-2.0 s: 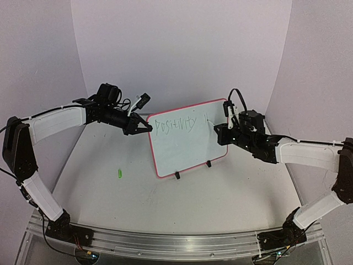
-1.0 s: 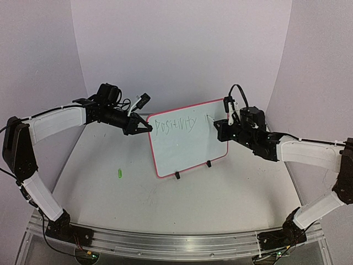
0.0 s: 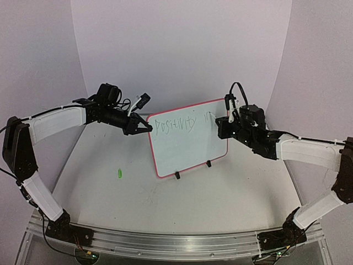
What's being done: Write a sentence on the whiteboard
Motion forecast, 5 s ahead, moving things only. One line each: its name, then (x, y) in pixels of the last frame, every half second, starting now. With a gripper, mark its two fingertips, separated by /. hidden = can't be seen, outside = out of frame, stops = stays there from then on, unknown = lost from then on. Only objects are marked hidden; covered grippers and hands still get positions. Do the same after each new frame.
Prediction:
white marker pen: (216, 118) (216, 121) (218, 126) (221, 123) (185, 147) (169, 151) (169, 152) (169, 153) (171, 153) (172, 152) (173, 151)
right gripper: (215, 120)/(217, 119) (216, 123)/(218, 122) (218, 128)/(220, 126) (220, 126)/(222, 123) (185, 149)/(186, 147) (169, 154)/(171, 151) (169, 155)/(171, 152) (169, 156)/(170, 153) (171, 155)/(172, 153) (172, 154)/(173, 152) (173, 153)/(174, 151)

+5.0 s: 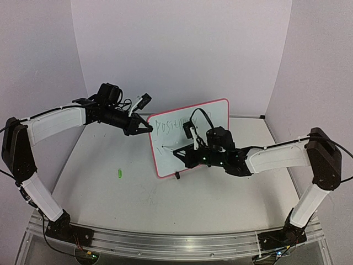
white marker pen: (173, 151) (174, 152) (175, 153) (177, 153) (179, 152) (175, 155) (179, 157) (179, 152) (179, 148) (179, 147) (180, 150)
right gripper: (173, 153)/(174, 151) (174, 154)/(175, 152) (175, 155)/(176, 153) (177, 155)/(178, 153) (178, 154)/(180, 152) (175, 157)/(176, 155) (179, 160)/(180, 157) (179, 155)/(180, 152) (179, 150)/(180, 148) (179, 150)/(180, 147) (180, 152)/(181, 150)

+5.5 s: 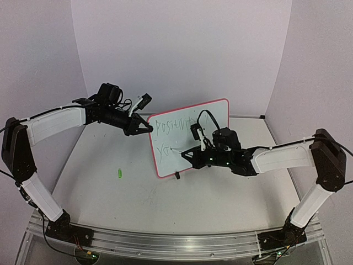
white marker pen: (181, 153) (183, 157) (185, 152) (185, 150) (186, 154) (187, 153) (188, 146) (187, 145) (188, 148) (188, 155) (188, 151)
right gripper: (181, 155)/(183, 152) (182, 159)/(184, 157) (184, 154)/(186, 152) (185, 152)/(186, 150) (185, 156)/(186, 154) (186, 155)/(187, 153) (187, 148)/(189, 146) (186, 147)/(187, 145) (187, 150)/(189, 148) (187, 157)/(188, 155) (187, 153)/(188, 151)

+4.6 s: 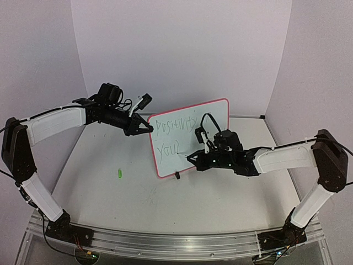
white marker pen: (188, 157) (188, 150) (189, 148) (192, 147) (198, 145) (208, 144) (209, 146) (206, 145) (204, 144) (204, 146) (204, 148)
right gripper: (187, 159)/(188, 157) (187, 152)/(189, 150) (188, 151)/(190, 148) (191, 149)/(193, 147) (197, 148)/(198, 145) (208, 146)/(209, 144) (209, 148)/(210, 146) (205, 148)/(207, 145) (203, 146)/(205, 144) (203, 148)/(205, 145) (204, 150)/(205, 148)

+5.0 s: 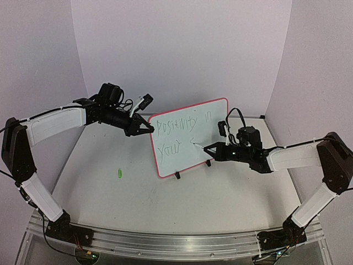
white marker pen: (204, 148) (204, 152) (201, 153) (205, 148) (208, 146) (208, 143) (207, 143) (208, 148) (208, 145) (208, 142) (209, 140)
right gripper: (204, 150)/(205, 147) (204, 153)/(205, 151) (200, 155)/(201, 152) (204, 150)/(206, 147) (207, 147)/(209, 145) (208, 145)/(209, 143) (206, 145)/(207, 142) (207, 150)/(208, 148) (208, 147)/(210, 145) (207, 144)/(208, 142) (209, 141)/(210, 139)

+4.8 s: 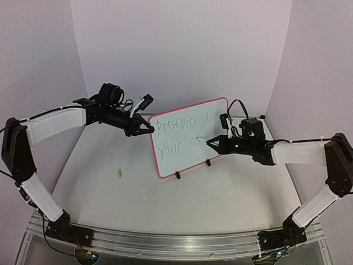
white marker pen: (207, 141) (212, 137) (215, 141) (213, 142) (211, 143) (212, 145) (212, 143) (213, 141) (214, 145) (216, 140) (218, 135)
right gripper: (206, 143)/(208, 141) (212, 139)/(213, 137) (214, 142)/(216, 140) (212, 144)/(214, 141) (210, 145)/(212, 143) (211, 147)/(212, 145) (212, 144)/(213, 142) (213, 143)/(214, 140) (213, 147)/(215, 144) (216, 142)/(218, 140) (218, 137)/(220, 135)

